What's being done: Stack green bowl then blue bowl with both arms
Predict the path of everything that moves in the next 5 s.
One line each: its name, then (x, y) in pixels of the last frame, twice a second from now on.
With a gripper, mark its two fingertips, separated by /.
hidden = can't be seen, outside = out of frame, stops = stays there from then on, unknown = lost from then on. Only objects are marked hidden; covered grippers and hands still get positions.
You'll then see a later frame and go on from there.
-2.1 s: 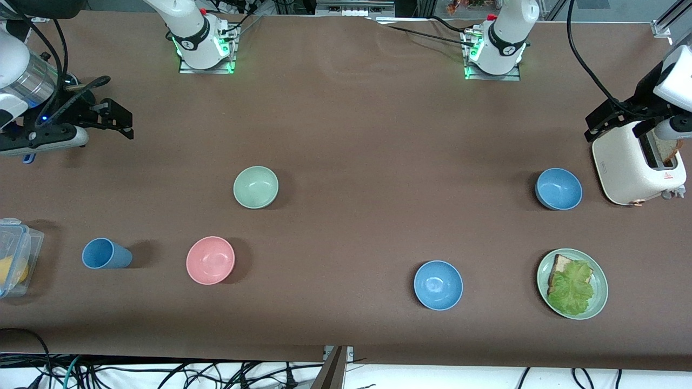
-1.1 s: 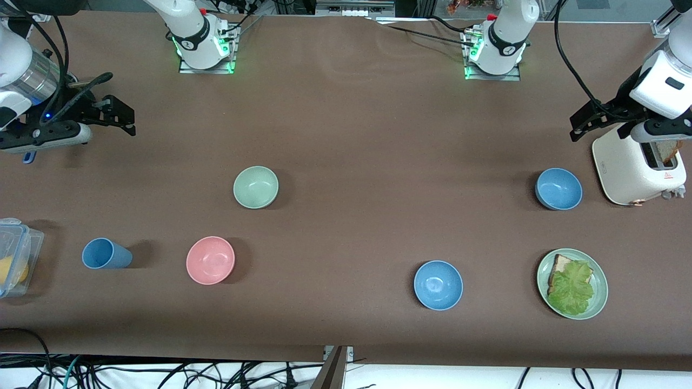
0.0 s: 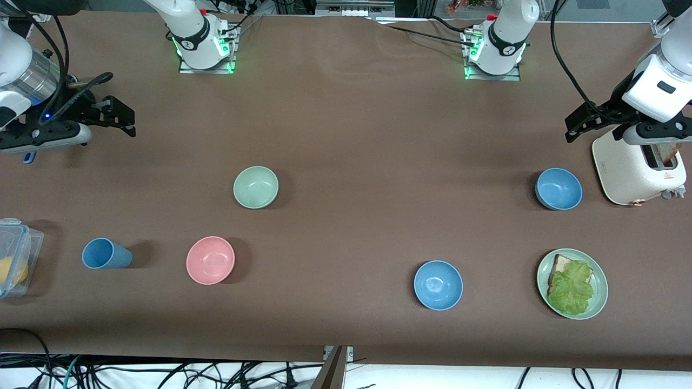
green bowl: (255, 187) (255, 187) (255, 187) (255, 187) (255, 187) (255, 187) (255, 187) (255, 187) (255, 187) (260, 185) (291, 181)
robot's right gripper: (89, 141)/(132, 134) (83, 142)/(127, 134) (82, 141)/(125, 135) (82, 141)/(126, 134) (103, 145)/(144, 136) (153, 170)/(187, 162) (190, 175)/(221, 168) (210, 180)/(239, 175) (224, 187)/(245, 183) (235, 189)/(241, 188) (261, 185)/(263, 185)

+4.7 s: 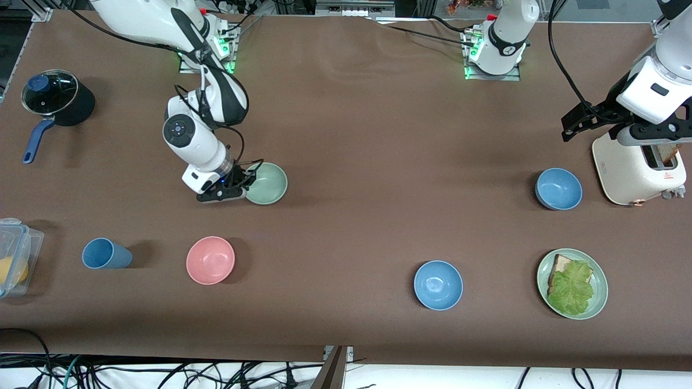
green bowl: (265, 184) (316, 179) (353, 176) stops
blue bowl: (559, 189) (559, 189) (559, 189) (559, 189) (559, 189) (559, 189) (559, 189) (559, 189) (559, 189) (556, 191) (526, 185)
robot's left gripper: (563, 139)/(605, 137) (562, 139)/(605, 137) (562, 138)/(604, 136) (562, 138)/(604, 136) (562, 139)/(604, 137) (558, 145)/(598, 144) (555, 193)/(585, 200) (568, 200)/(595, 212) (561, 202)/(579, 213) (566, 206)/(568, 207) (545, 201)/(546, 202)
robot's right gripper: (244, 188)/(246, 188) (293, 181)/(295, 181) (337, 175)/(339, 175) (324, 182)/(343, 183) (276, 196)/(307, 199) (193, 175)/(229, 177) (113, 135)/(151, 137) (106, 129)/(146, 132) (94, 129)/(135, 132) stops

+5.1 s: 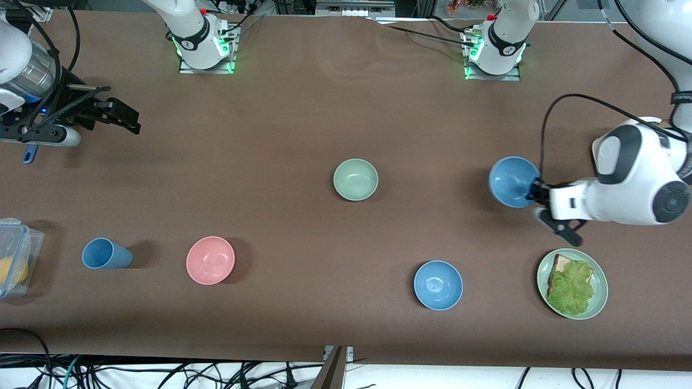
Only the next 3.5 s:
blue bowl: (515, 182) (423, 166) (365, 168) (355, 173) stops
robot's left gripper: (529, 197)/(530, 198) (444, 182)/(445, 183) (374, 184)/(375, 185) (373, 183)/(374, 184) (364, 177)/(375, 184) (389, 188)/(417, 202) (469, 197)/(507, 207) (556, 166)/(600, 173)

